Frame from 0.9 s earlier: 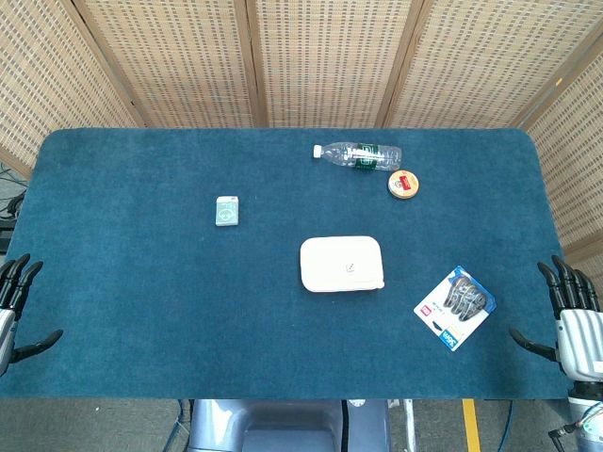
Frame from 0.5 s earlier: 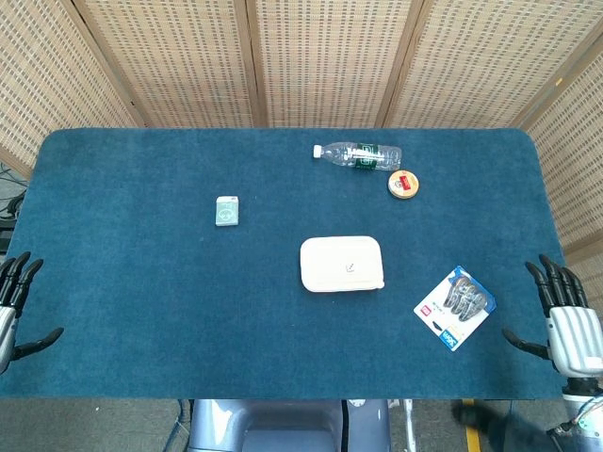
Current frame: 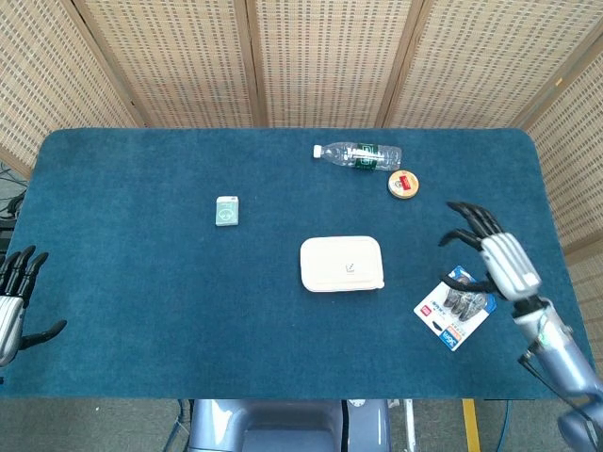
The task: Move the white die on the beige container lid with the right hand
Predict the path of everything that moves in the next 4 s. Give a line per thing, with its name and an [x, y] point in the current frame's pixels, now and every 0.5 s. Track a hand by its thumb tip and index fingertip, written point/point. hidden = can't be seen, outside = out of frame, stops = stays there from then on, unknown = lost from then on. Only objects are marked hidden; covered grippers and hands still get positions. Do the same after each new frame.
small white die: [351, 267] [351, 267] [351, 267] [351, 267] [351, 267] [354, 262] [363, 241] [372, 221] [368, 255]
right robot hand: [441, 277]/[440, 245] [377, 254]/[371, 230] [343, 271]/[334, 250] [340, 280]/[333, 260] [348, 275]/[342, 259] [352, 269]/[348, 256] [361, 247]/[357, 232] [377, 219]/[366, 182] [380, 227]/[368, 163]

